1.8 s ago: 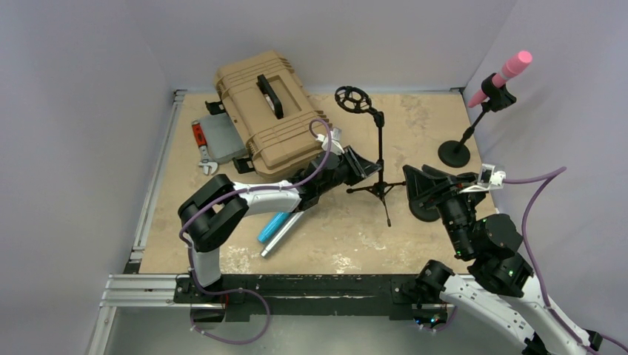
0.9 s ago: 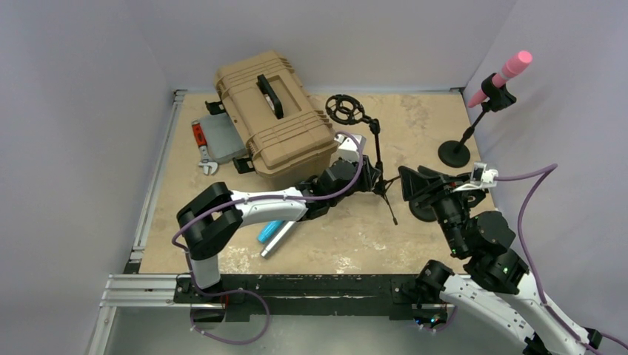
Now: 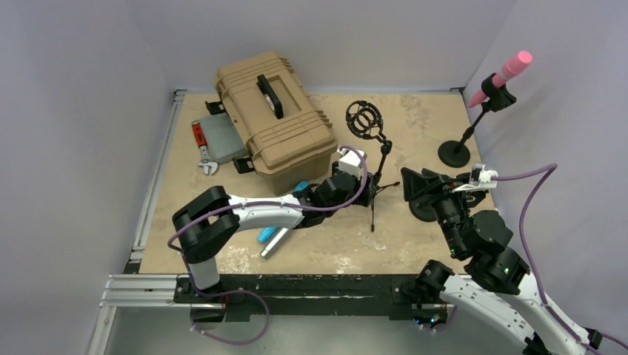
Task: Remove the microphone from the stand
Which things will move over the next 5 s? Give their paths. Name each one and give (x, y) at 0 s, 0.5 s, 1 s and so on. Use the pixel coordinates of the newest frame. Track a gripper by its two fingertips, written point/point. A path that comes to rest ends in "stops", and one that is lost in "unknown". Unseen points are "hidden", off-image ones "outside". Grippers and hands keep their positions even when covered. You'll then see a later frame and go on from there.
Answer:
robot's left gripper: (354, 179)/(373, 187) (355, 173)/(370, 178) (369, 182)/(378, 185) (371, 179)/(375, 180) (372, 181)/(376, 180) (375, 181)/(378, 179) (370, 178)/(374, 177) (363, 182)/(372, 180) (352, 189)/(365, 188) (340, 193)/(354, 196) (317, 179)/(331, 189)
robot's right gripper: (403, 167)/(421, 168) (401, 168)/(420, 168) (398, 168)/(417, 168) (397, 167)/(416, 167) (388, 162)/(409, 162) (383, 162)/(404, 161) (383, 162)/(404, 161) (378, 161)/(404, 161) (378, 162)/(404, 161) (368, 157)/(393, 154) (365, 139)/(386, 136)

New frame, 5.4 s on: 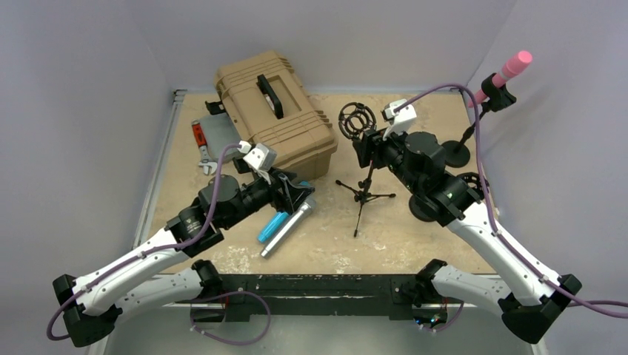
black tripod stand with shock mount: (364, 163) (365, 163) (366, 164) (366, 166) (366, 165) (363, 168) (356, 181) (364, 175) (369, 146) (352, 113) (351, 112)
robot's left gripper: (297, 174)/(313, 186) (293, 175)/(310, 188) (293, 176)/(310, 189) (294, 177)/(311, 189) (293, 177)/(310, 190) (291, 177)/(308, 189) (294, 180)/(310, 192) (294, 182)/(310, 194) (261, 133)/(287, 150) (248, 138)/(277, 154) (244, 137)/(273, 151)
robot's right gripper: (356, 142)/(375, 135) (362, 143)/(372, 139) (363, 146)/(373, 142) (363, 150)/(372, 146) (361, 148)/(371, 146) (357, 150)/(367, 149) (347, 168)/(355, 163) (363, 161)/(372, 159) (370, 129)/(379, 128) (344, 97)/(353, 96) (335, 99)/(363, 96)

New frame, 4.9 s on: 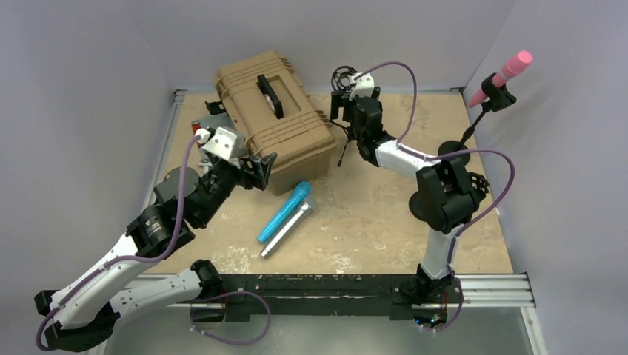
robot's left gripper: (245, 138)/(274, 152) (251, 139)/(280, 154) (263, 146)/(289, 162) (266, 147)/(291, 164) (269, 147)/(294, 164) (270, 148)/(295, 165) (271, 149)/(295, 166) stops
robot's right gripper: (334, 99)/(361, 96) (367, 71)/(402, 70) (440, 73)/(472, 88) (482, 72)/(504, 95) (497, 72)/(511, 98) (505, 69)/(518, 95) (476, 90)/(493, 114) (465, 113)/(484, 133) (465, 120)/(487, 135) (467, 114)/(487, 127) (474, 116)/(482, 121)

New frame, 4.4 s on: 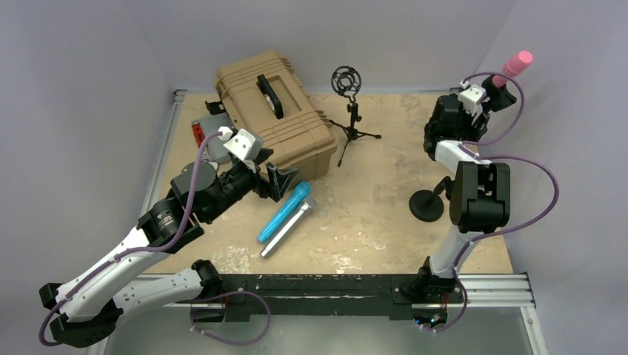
pink microphone: (502, 77) (496, 74) (489, 71) (439, 80) (386, 111) (364, 127) (359, 130) (357, 131) (358, 132) (352, 143) (350, 149)
black round-base stand with clip: (472, 128) (469, 126) (466, 123) (421, 130) (372, 159) (358, 172) (356, 174) (355, 175) (355, 175) (351, 186) (349, 194)
robot's left gripper: (274, 151)/(297, 168) (275, 151)/(298, 168) (275, 151)/(298, 168) (277, 151)/(299, 169) (277, 151)/(300, 167) (285, 155)/(308, 172) (307, 144)/(333, 163) (337, 112)/(366, 130) (364, 120)/(374, 131) (359, 134)/(364, 148) (360, 144)/(364, 158)
robot's right gripper: (466, 116)/(487, 128) (472, 115)/(483, 122) (473, 114)/(475, 116) (432, 120)/(434, 121) (373, 149)/(375, 149) (356, 162)/(364, 162) (346, 163)/(373, 161) (363, 165)/(392, 166) (367, 169)/(396, 167) (356, 177)/(382, 156) (354, 176)/(374, 154)

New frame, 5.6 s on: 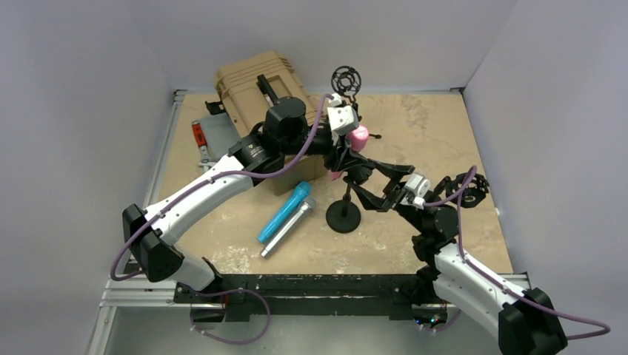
pink microphone: (349, 150) (351, 149) (353, 148) (355, 147) (355, 147) (355, 147) (356, 145) (358, 143) (359, 132) (366, 129) (376, 135)
black round-base stand with clip: (348, 196) (348, 196) (350, 196) (351, 196) (350, 195) (349, 195) (351, 194) (354, 190) (355, 188) (354, 177) (356, 178)
robot's left gripper: (364, 144)/(367, 159) (365, 144)/(369, 159) (369, 143)/(372, 157) (370, 142)/(373, 156) (370, 142)/(373, 156) (371, 142)/(374, 156) (371, 142)/(374, 155) (372, 141)/(376, 155) (371, 123)/(376, 137) (384, 124)/(388, 140) (395, 126)/(398, 143)
robot's right gripper: (350, 180)/(367, 159) (349, 181)/(366, 158) (353, 175)/(366, 160) (355, 174)/(367, 160) (351, 175)/(368, 155) (350, 174)/(367, 155) (351, 172)/(367, 154) (357, 166)/(365, 157) (355, 166)/(367, 154) (355, 163)/(368, 151) (357, 164)/(375, 149)

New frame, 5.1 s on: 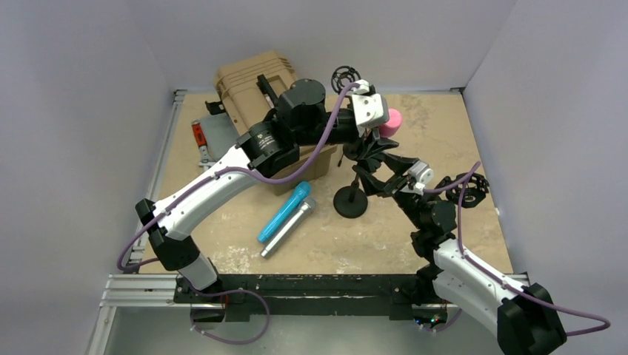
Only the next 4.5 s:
pink microphone: (378, 135) (366, 122) (277, 149) (298, 219) (299, 232) (297, 234) (300, 237) (304, 242) (310, 247) (315, 252)
robot's left gripper: (395, 125)/(398, 143) (389, 107)/(394, 127) (293, 132)/(303, 150) (311, 210)/(320, 220) (316, 226)/(324, 234) (309, 221)/(317, 229) (308, 217)/(320, 229) (304, 203)/(321, 220) (266, 147)/(292, 172) (269, 159)/(292, 183)
robot's right gripper: (357, 164)/(375, 149) (359, 162)/(373, 150) (356, 164)/(378, 147) (363, 168)/(391, 148) (384, 167)/(415, 153) (385, 164)/(415, 152) (383, 164)/(414, 152) (380, 165)/(409, 153) (389, 150)/(416, 142) (364, 130)/(389, 123)

